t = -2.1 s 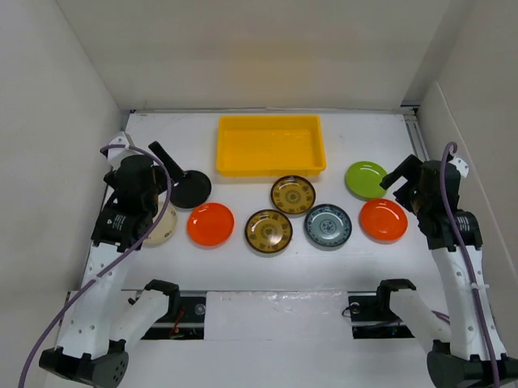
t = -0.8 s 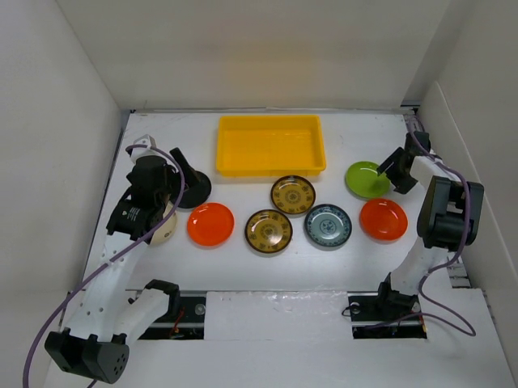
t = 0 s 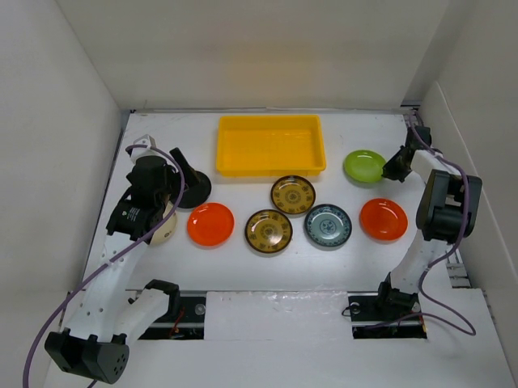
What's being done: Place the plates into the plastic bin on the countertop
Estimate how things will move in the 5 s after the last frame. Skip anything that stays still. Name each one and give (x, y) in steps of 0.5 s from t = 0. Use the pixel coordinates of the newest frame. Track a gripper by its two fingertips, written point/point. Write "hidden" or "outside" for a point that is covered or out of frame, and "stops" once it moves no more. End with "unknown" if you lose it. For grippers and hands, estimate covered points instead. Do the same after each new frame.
green plate: (365, 166) (336, 145) (275, 126) (280, 145) stops
black plate: (189, 189) (189, 189) (189, 189) (189, 189) (189, 189) (189, 189) (193, 181) (189, 174) (178, 153) (238, 137) (282, 136)
robot's left gripper: (165, 184)/(193, 170) (167, 186)/(195, 170) (149, 171)/(170, 149) (152, 178)/(172, 159) (155, 182)/(175, 165) (166, 196)/(179, 186) (174, 189)/(176, 188) (172, 183)/(173, 181) (159, 164)/(160, 163) (234, 106)/(235, 105) (267, 137)/(268, 136)
robot's right gripper: (386, 176)/(386, 176) (369, 140)/(369, 140) (297, 128)/(297, 128) (288, 130)/(306, 142) (284, 116)/(305, 126) (276, 139)/(297, 145) (280, 136)/(300, 142) (288, 136)/(309, 143) (304, 127)/(324, 134) (335, 131)/(355, 141) (350, 147)/(369, 156)

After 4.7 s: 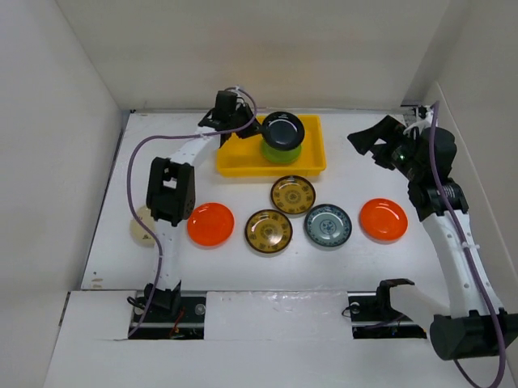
black plate: (282, 131) (282, 141) (280, 145) (280, 145) (280, 145) (280, 145) (280, 145) (280, 145) (280, 145) (280, 145) hidden
brown patterned plate: (293, 195) (293, 195) (293, 195) (293, 195) (293, 195) (291, 195) (289, 193) (288, 162) (289, 128) (283, 143) (280, 145)
robot's left gripper: (263, 129)/(264, 129) (263, 132)/(272, 127) (248, 132)/(271, 123) (202, 134)/(229, 121) (197, 150)/(224, 136) (193, 150)/(220, 136) (190, 153)/(217, 139) (173, 158)/(199, 139) (180, 197)/(205, 179) (189, 225)/(211, 207) (195, 241)/(212, 220)
robot's right gripper: (350, 135)/(369, 146) (345, 159)/(364, 168) (317, 188)/(335, 195) (305, 194)/(322, 199) (303, 186)/(317, 190) (308, 192)/(312, 193) (306, 190)/(306, 190) (313, 179)/(313, 179) (310, 127)/(310, 127) (296, 133)/(308, 138) (287, 123)/(310, 129)

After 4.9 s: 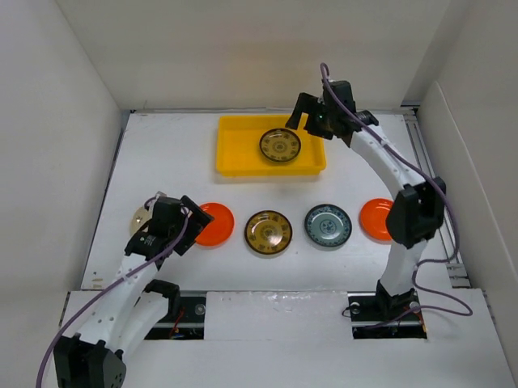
orange plate: (210, 224) (210, 224) (216, 217) (233, 172) (258, 129) (277, 136) (281, 144) stops
brown patterned plate: (269, 232) (269, 232) (269, 232) (269, 232) (269, 232) (269, 232) (269, 232) (268, 232) (263, 231) (249, 211) (282, 129)
robot's left gripper: (194, 239)/(212, 218) (194, 246)/(205, 232) (202, 230)/(203, 229) (191, 188)/(192, 187) (248, 127)/(249, 127) (257, 131)/(266, 127) (254, 138)/(278, 131) (180, 150)/(204, 131) (174, 165)/(198, 145) (170, 196)/(192, 173) (171, 215)/(192, 192)
robot's right gripper: (288, 125)/(311, 132) (296, 127)/(319, 131) (312, 124)/(335, 125) (327, 123)/(351, 125) (336, 131)/(359, 138) (324, 165)/(346, 168) (291, 231)/(311, 228) (283, 239)/(302, 238) (280, 233)/(283, 233) (270, 205)/(270, 205) (301, 131)/(301, 131)

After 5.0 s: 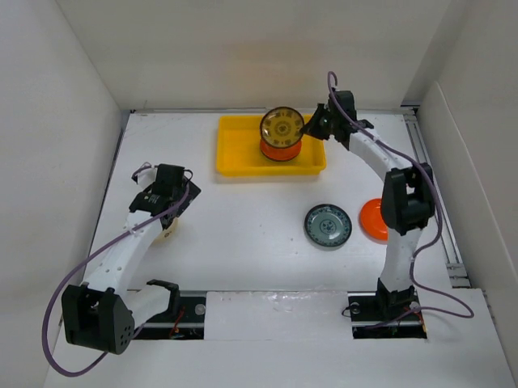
brown patterned plate: (282, 127) (282, 142) (282, 145) (282, 145) (282, 145) (282, 145) (282, 145) (282, 145) (282, 145) (282, 145) hidden
cream plate: (154, 223) (154, 223) (154, 223) (154, 223) (156, 216) (160, 205) (169, 189) (192, 146) (251, 131) (285, 135) (283, 137)
robot's left gripper: (171, 215)/(192, 192) (171, 218)/(193, 196) (177, 241)/(195, 217) (175, 245)/(182, 217) (168, 244)/(170, 217) (165, 223)/(165, 222) (162, 202)/(162, 200) (167, 170)/(167, 169) (248, 133)/(249, 133) (268, 134)/(269, 134) (261, 140)/(272, 132)
robot's right gripper: (301, 131)/(301, 131) (292, 137)/(310, 147) (295, 135)/(315, 144) (260, 170)/(279, 171) (264, 175)/(282, 174) (268, 172)/(286, 171) (273, 167)/(291, 167) (281, 161)/(300, 162) (302, 149)/(321, 155) (314, 152)/(334, 159) (320, 156)/(340, 163)

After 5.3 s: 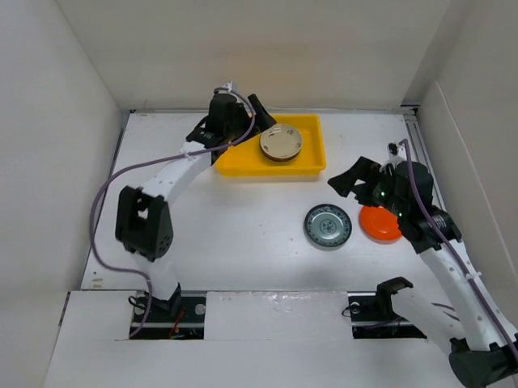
blue patterned plate: (328, 226) (328, 226) (328, 226) (329, 213) (300, 155) (269, 137) (277, 139) stops
orange plate: (383, 219) (383, 219) (383, 219) (383, 219) (383, 219) (383, 219) (383, 219) (382, 218) (381, 216) (376, 198) (363, 174)
robot's left gripper: (253, 133)/(275, 121) (291, 206)/(314, 206) (304, 221)/(317, 220) (311, 218)/(312, 218) (273, 135)/(274, 135) (252, 140)/(253, 139) (258, 139)/(272, 130) (250, 154)/(275, 145) (231, 163)/(257, 153) (227, 162)/(253, 151) (221, 162)/(246, 150)
robot's right gripper: (330, 179)/(351, 186) (366, 182)/(386, 193) (376, 184)/(397, 195) (363, 181)/(381, 196) (369, 176)/(384, 197) (377, 177)/(391, 198) (377, 186)/(392, 206) (393, 205)/(400, 231) (382, 218)/(385, 241) (381, 206)/(382, 218) (380, 207)/(380, 207)

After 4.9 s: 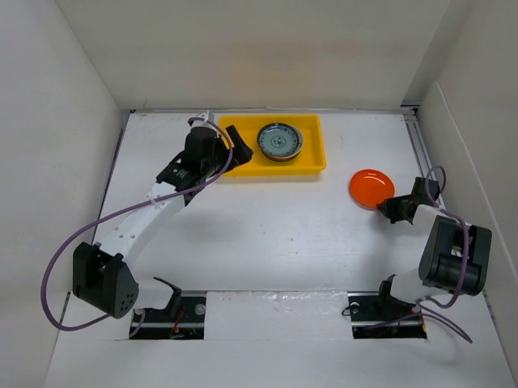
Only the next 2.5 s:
orange plate: (372, 188) (336, 130) (284, 131) (280, 140) stops
robot's left gripper: (225, 161)/(251, 151) (204, 171)/(224, 154) (199, 174)/(220, 156) (193, 172)/(216, 155) (160, 155)/(190, 140) (141, 186)/(171, 170)
robot's right gripper: (380, 208)/(380, 208) (358, 146)/(358, 146) (302, 139)/(302, 139) (294, 127)/(313, 141) (326, 137)/(354, 146) (384, 180)/(409, 187)

